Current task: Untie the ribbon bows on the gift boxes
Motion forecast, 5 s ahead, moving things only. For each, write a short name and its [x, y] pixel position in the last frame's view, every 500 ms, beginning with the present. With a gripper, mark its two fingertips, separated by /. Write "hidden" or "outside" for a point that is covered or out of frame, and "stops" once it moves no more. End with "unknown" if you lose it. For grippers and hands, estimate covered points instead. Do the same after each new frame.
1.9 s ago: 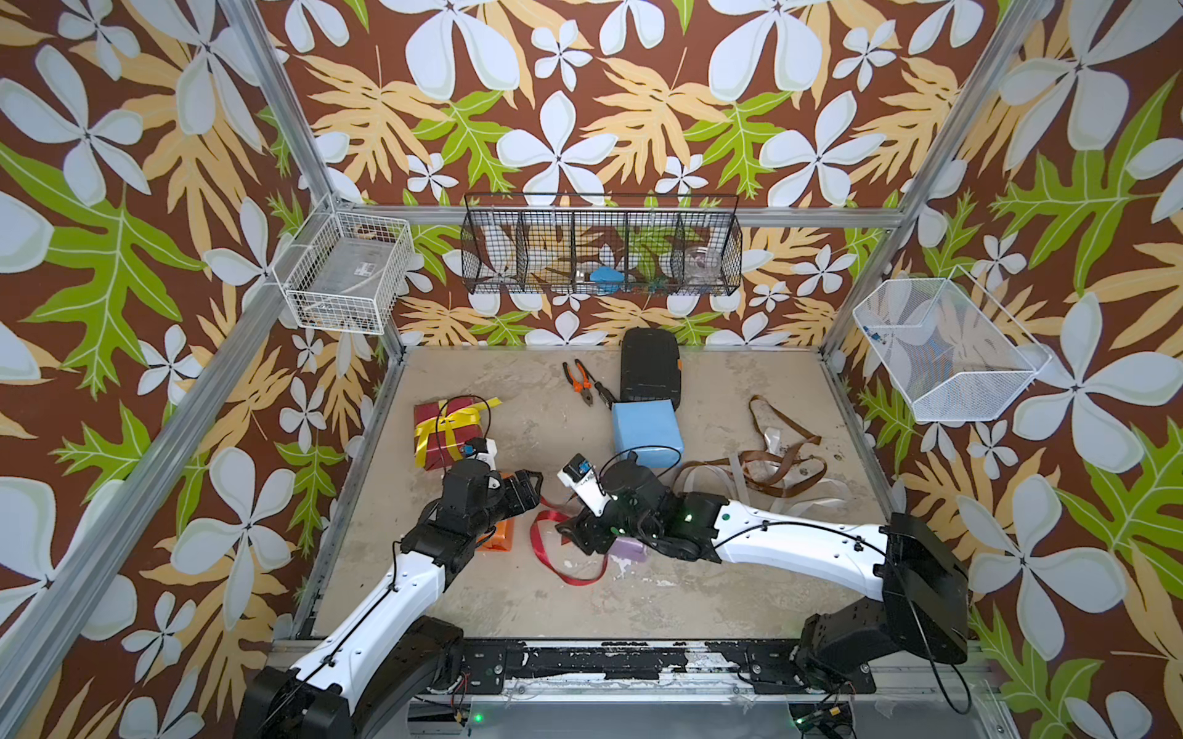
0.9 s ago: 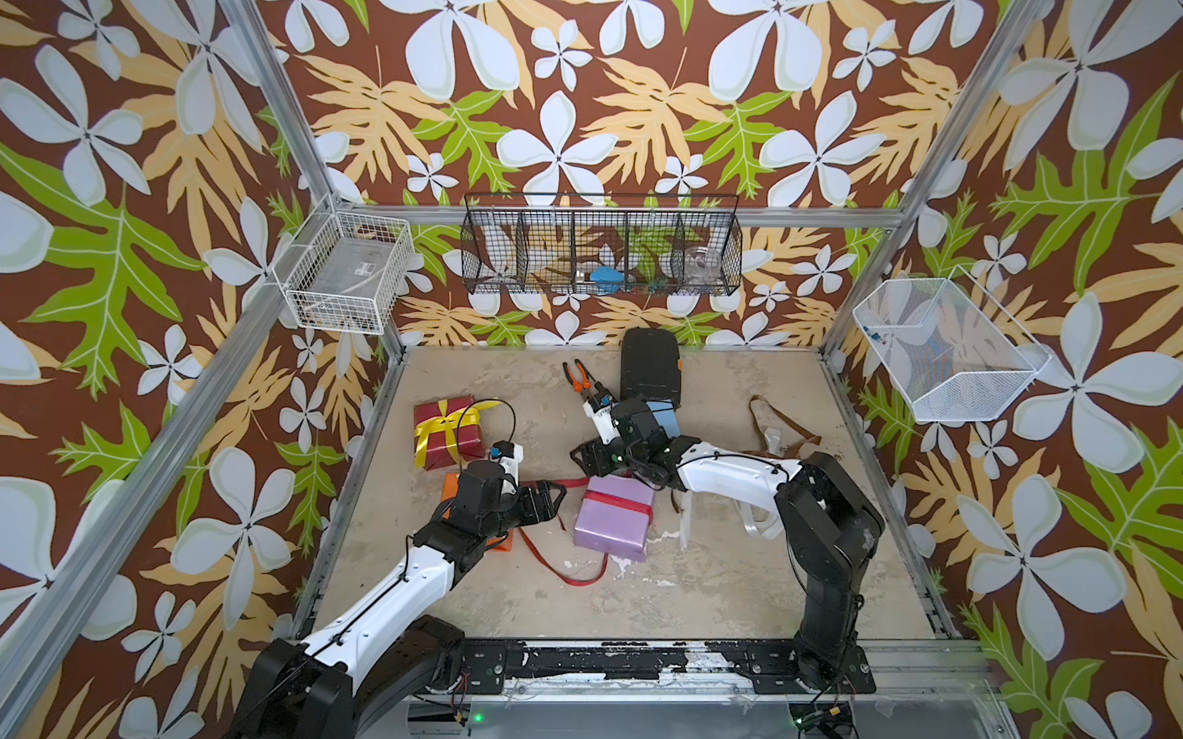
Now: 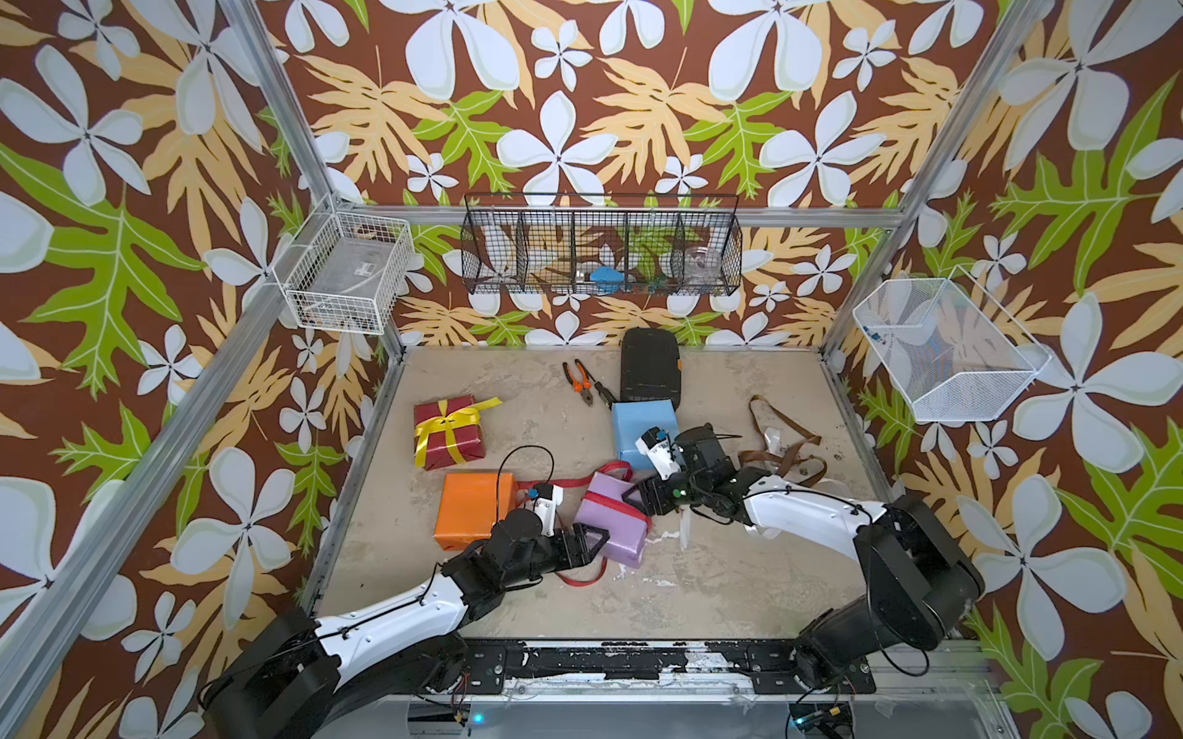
robot's left gripper: [584, 540]/[608, 534] [576, 511]/[605, 505] [560, 515]/[597, 512] [558, 520]/[589, 517] [559, 520]/[590, 517] [559, 519]/[591, 516] [565, 516]/[597, 513] [564, 516]/[596, 513] [558, 520]/[597, 517] [563, 527]/[601, 523] [572, 521]/[608, 517]
robot's right gripper: [623, 498]/[642, 488] [637, 517]/[656, 509] [625, 502]/[641, 493] [614, 510]/[625, 502] [606, 507]/[610, 503] [609, 508]/[610, 507] [603, 529]/[607, 527] [597, 522]/[598, 521] [607, 515]/[607, 515] stops

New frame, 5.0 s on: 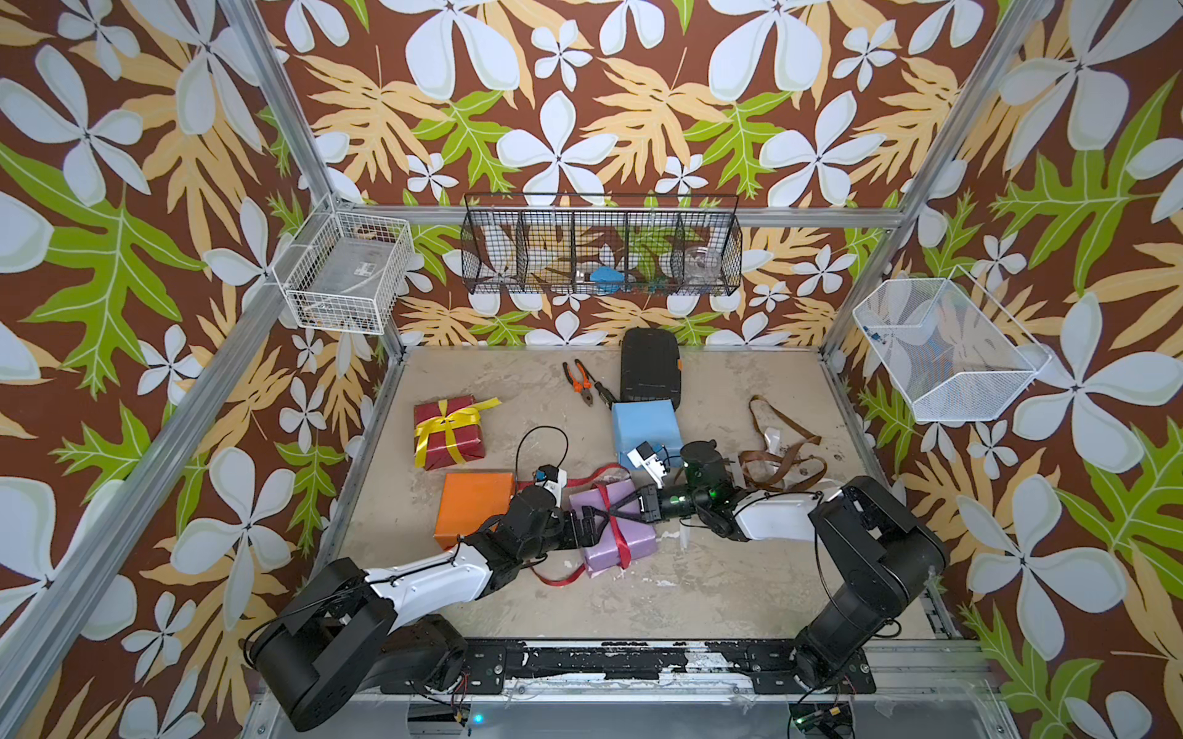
red ribbon: [580, 517] [584, 514] [590, 508] [595, 503] [609, 480] [619, 456] [635, 425] [658, 392] [672, 433] [689, 472] [699, 485]
robot's right gripper: [610, 512]/[610, 512] [608, 494]/[609, 494] [607, 476]/[607, 476] [608, 439]/[608, 439] [621, 393]/[621, 393] [635, 345]/[635, 345] [651, 300]/[651, 299] [700, 259]/[700, 259] [732, 303]/[732, 303] [796, 384]/[796, 384] [752, 424]/[783, 433]

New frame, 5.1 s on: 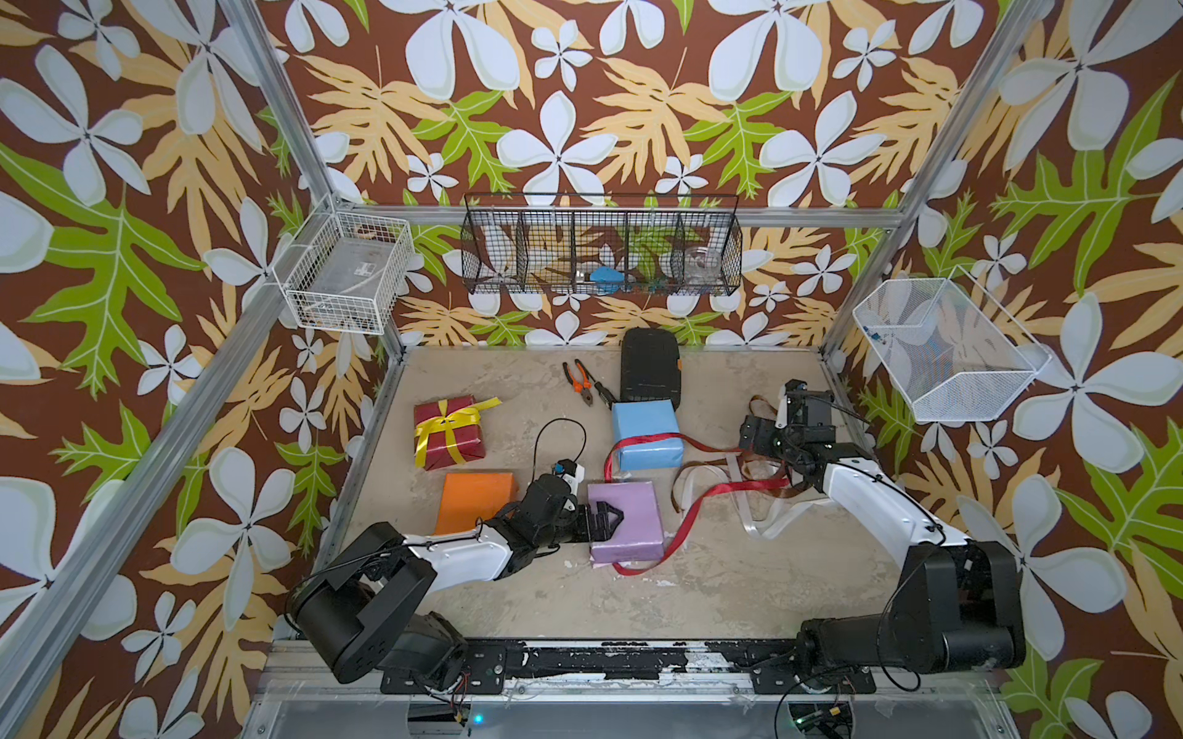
robot's right gripper: [743, 428]/[786, 439] [732, 450]/[778, 446] [695, 454]/[719, 451] [669, 439]/[691, 438] [669, 440]/[682, 439] [705, 425]/[705, 425] [792, 423]/[792, 423] [700, 465]/[718, 467] [659, 575]/[676, 565] [611, 612]/[627, 587] [608, 589]/[624, 564]

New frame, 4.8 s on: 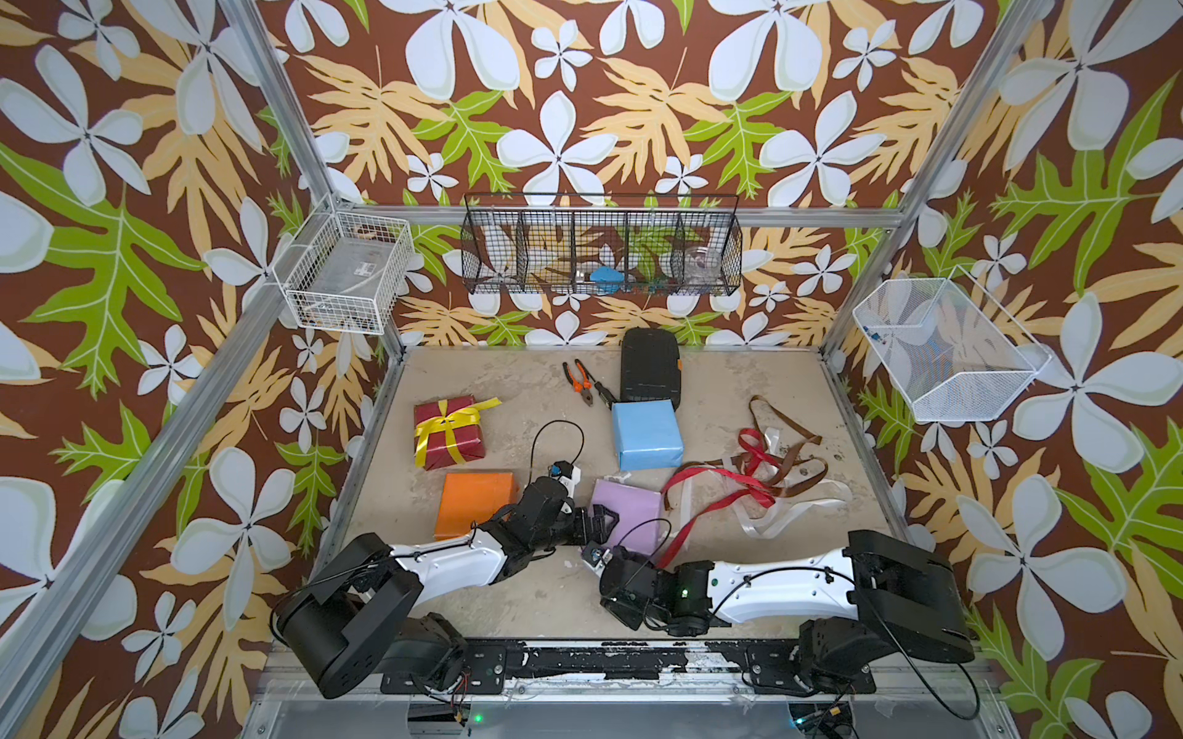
robot's right gripper: [605, 595]/[621, 570] [617, 582]/[622, 574] [633, 558]/[634, 558] [671, 506]/[672, 505] [637, 598]/[650, 581] [636, 591]/[636, 591] [633, 544]/[633, 544] [659, 517]/[665, 513] [636, 599]/[651, 583] [633, 589]/[633, 589] [695, 497]/[695, 497]

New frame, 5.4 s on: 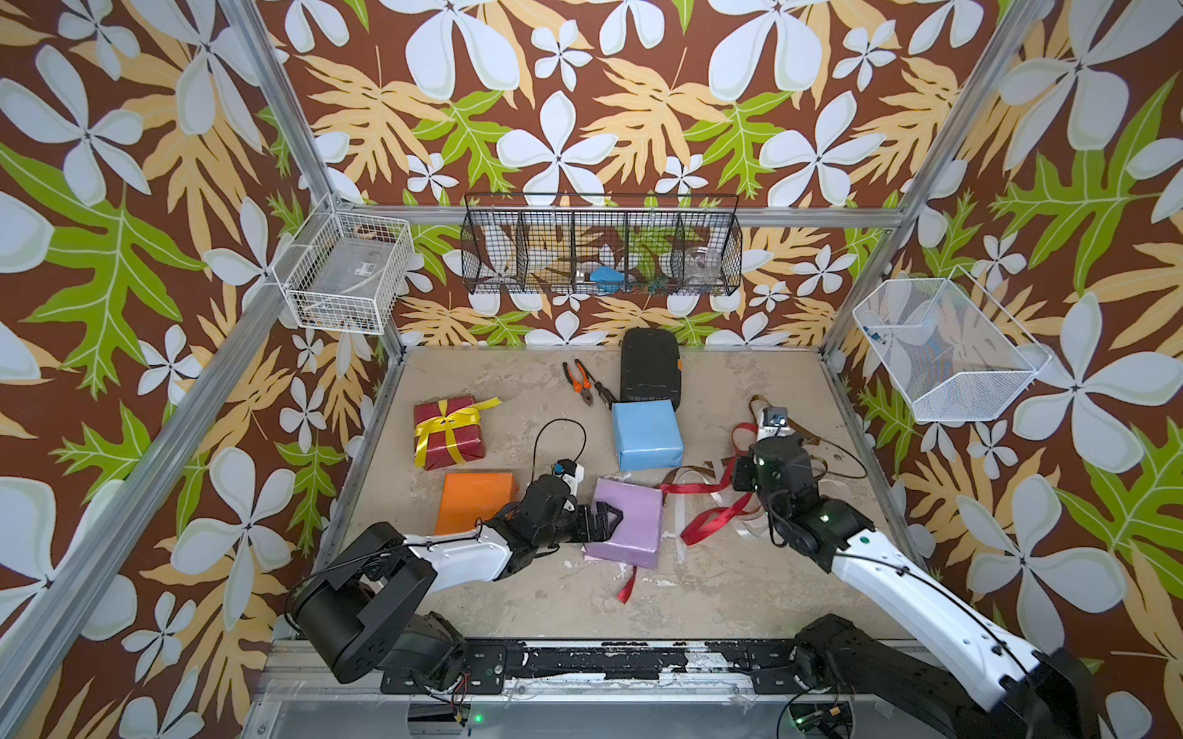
purple gift box: [623, 523] [623, 523] [608, 514] [593, 506] [579, 497] [577, 496] [577, 494] [574, 478] [568, 439] [566, 414] [566, 410]
red ribbon: [710, 499] [717, 497] [715, 498] [712, 498] [710, 499] [710, 499] [715, 498] [741, 494] [771, 491] stops
brown ribbon: [769, 456] [769, 456] [769, 456] [769, 456] [769, 456] [769, 456] [772, 456] [786, 451] [801, 445] stops
white ribbon: [760, 499] [760, 499] [760, 499] [760, 499] [760, 499] [760, 499] [761, 499] [777, 501] [797, 505] stops
robot's left gripper: [585, 519]/[620, 517] [581, 520]/[618, 519] [590, 523]/[622, 523] [578, 519]/[609, 516] [547, 514]/[586, 508] [548, 502]/[588, 498] [591, 548]/[629, 549] [577, 510]/[615, 503] [563, 470]/[602, 463] [569, 423]/[609, 420] [511, 391]/[554, 383]
robot's right gripper: [751, 447]/[752, 447] [717, 440]/[761, 443] [660, 527]/[680, 523] [623, 517]/[636, 513] [586, 489]/[606, 481] [639, 499]/[650, 496] [639, 499]/[640, 499] [734, 480]/[734, 481] [782, 466]/[783, 466] [709, 427]/[745, 437] [672, 441]/[708, 442]

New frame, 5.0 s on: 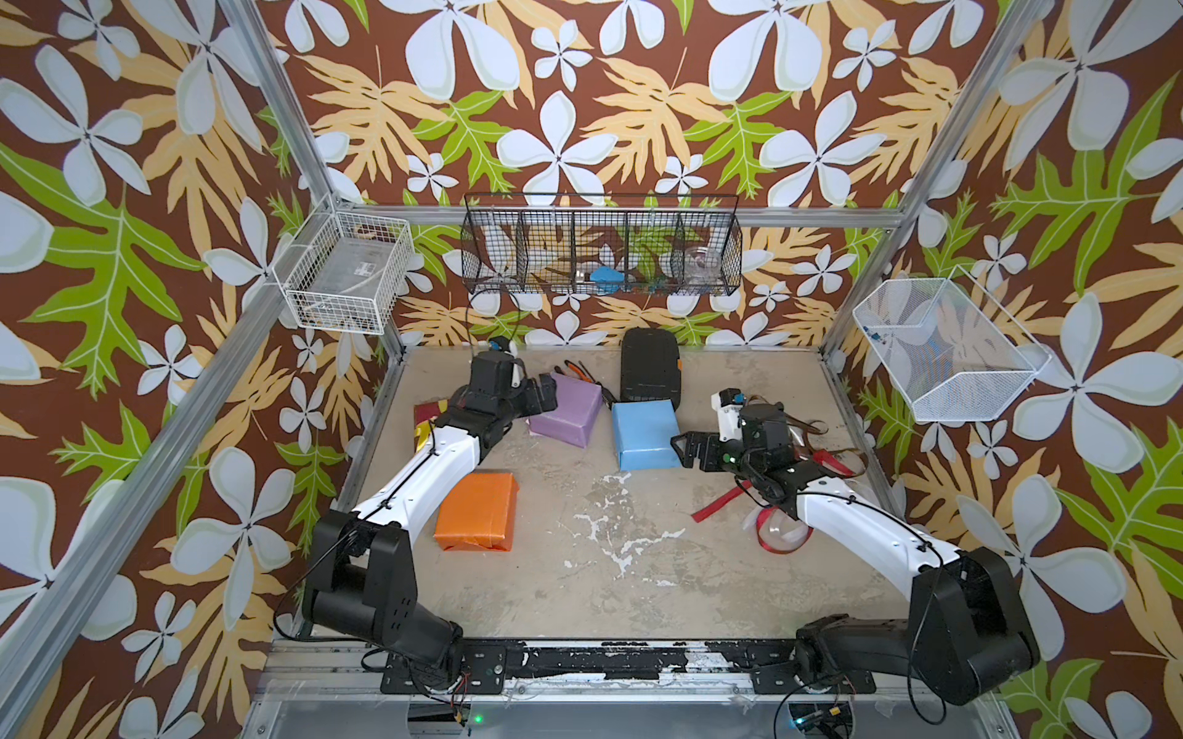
dark red gift box with yellow bow: [449, 432] [449, 432] [452, 432] [508, 453] [572, 485] [611, 504] stops
robot's left gripper: [512, 391]/[554, 383] [420, 407]/[457, 384] [418, 414]/[453, 394] [486, 434]/[517, 416] [552, 466]/[584, 455] [594, 466]/[629, 465] [567, 473]/[606, 471] [546, 505]/[584, 497] [553, 521]/[586, 510] [560, 520]/[590, 514] [565, 519]/[593, 514]
robot's right gripper: [672, 441]/[708, 442] [654, 459]/[688, 454] [657, 460]/[691, 454] [658, 461]/[693, 456] [661, 470]/[694, 465] [669, 497]/[685, 493] [660, 521]/[682, 512] [655, 510]/[679, 499] [667, 490]/[687, 484] [658, 492]/[679, 489] [655, 511]/[663, 509]

